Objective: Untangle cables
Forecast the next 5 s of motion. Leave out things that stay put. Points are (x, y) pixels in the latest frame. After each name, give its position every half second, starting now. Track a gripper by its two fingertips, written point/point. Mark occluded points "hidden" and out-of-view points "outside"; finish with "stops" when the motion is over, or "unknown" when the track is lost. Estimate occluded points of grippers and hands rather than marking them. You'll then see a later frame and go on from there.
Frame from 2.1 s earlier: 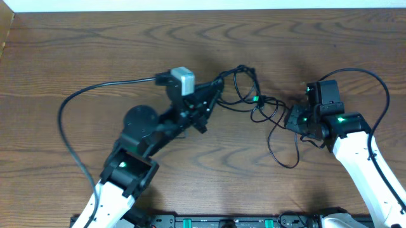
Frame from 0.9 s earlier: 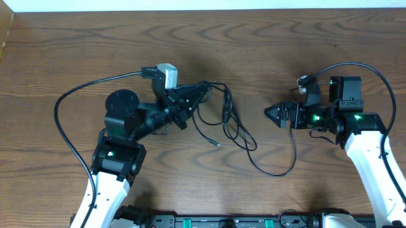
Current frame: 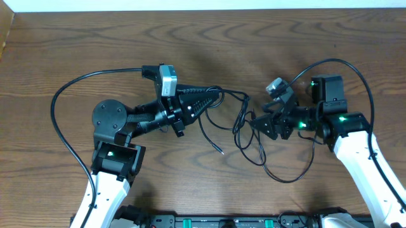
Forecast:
long black looped cable: (235, 124) (236, 124) (233, 118) (231, 127) (226, 120) (226, 122) (226, 122) (226, 122) (226, 122) (224, 121) (223, 121)
short black USB cable: (277, 151) (282, 151) (281, 129) (328, 118) (333, 118) (311, 152) (325, 71) (303, 91) (299, 91) (301, 94) (303, 97)
robot's left gripper: (217, 93)/(218, 94) (219, 96)/(219, 97) (220, 103)/(221, 104) (221, 105)/(221, 106) (211, 92)/(211, 93) stops
robot's right gripper: (251, 121)/(261, 108) (251, 116)/(260, 103) (274, 74)/(274, 74) (376, 75)/(376, 75) (360, 87)/(360, 87) (341, 120)/(341, 120) (387, 4)/(387, 4) (365, 77)/(366, 77) (349, 76)/(371, 94) (331, 89)/(360, 102) (316, 79)/(340, 81)

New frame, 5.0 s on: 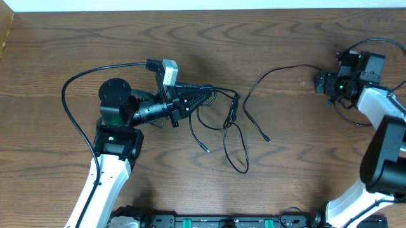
long black looped cable: (223, 121) (223, 119) (223, 119) (221, 119) (219, 118) (218, 115) (218, 114) (218, 111) (221, 102) (234, 87) (229, 94)
short black USB cable: (303, 97) (303, 91) hidden hidden hidden (384, 39) (382, 54) stops
robot's left gripper: (210, 92)/(211, 93) (209, 90)/(210, 91) (209, 90)/(210, 90) (209, 89)/(210, 90) (206, 87)/(207, 88) (204, 84)/(205, 85) (204, 84)/(205, 84) (204, 83)/(204, 84) (198, 73)/(198, 73) (204, 55)/(204, 55) (210, 59)/(210, 59)
robot's right gripper: (316, 79)/(340, 81) (336, 61)/(336, 61) outside outside outside outside (397, 30)/outside outside (295, 58)/(318, 57) (253, 78)/(268, 68) (234, 85)/(247, 74)

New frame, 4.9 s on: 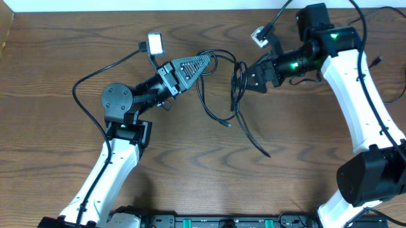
long black looped cable: (230, 93) (229, 98) (229, 100) (230, 95) (235, 92) (264, 73) (293, 53) (312, 37) (306, 44) (310, 41) (314, 39)
robot's left gripper: (210, 59)/(210, 59) (210, 61)/(211, 61) (210, 61)/(211, 61) (209, 60)/(210, 61) (209, 58)/(209, 58) (210, 62)/(212, 63) (206, 79)/(216, 76) (206, 83)/(216, 78) stops
robot's right gripper: (236, 84)/(249, 72) (238, 83)/(250, 74) (239, 85)/(254, 75) (248, 80)/(258, 72) (223, 82)/(234, 69) (251, 66)/(251, 66) (297, 33)/(297, 33) (324, 21)/(324, 21) (309, 26)/(333, 32) (342, 9)/(372, 21) outside

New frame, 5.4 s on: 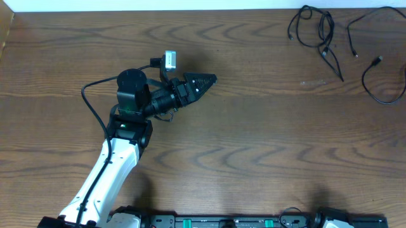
robot's right gripper: outside outside outside outside outside outside outside outside (351, 166)/outside (329, 120)/(367, 119) (321, 120)/(352, 126)

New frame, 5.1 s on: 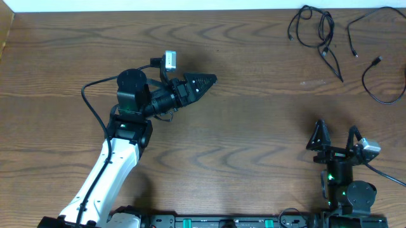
robot's left gripper: (206, 83)/(216, 78) (206, 83)/(216, 78) (206, 84)/(216, 79) (191, 107)/(210, 120) (151, 116)/(178, 130) (152, 122)/(178, 136) (142, 123)/(170, 133) (123, 126)/(154, 130) stops
robot's right gripper: (321, 121)/(351, 127) (321, 123)/(351, 132) (321, 123)/(351, 132) (322, 123)/(351, 132) (322, 123)/(351, 132) (322, 123)/(351, 132) (322, 123)/(351, 132) (322, 123)/(351, 132) (322, 123)/(351, 132) (322, 123)/(351, 132) (313, 125)/(347, 128)

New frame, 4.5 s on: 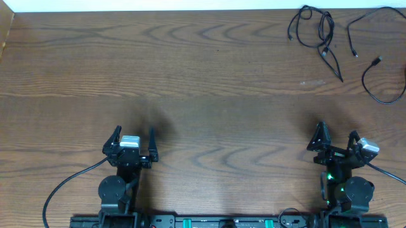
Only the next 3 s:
robot's right gripper: (322, 123)/(351, 132) (313, 125)/(347, 128) (307, 127)/(344, 126) stops

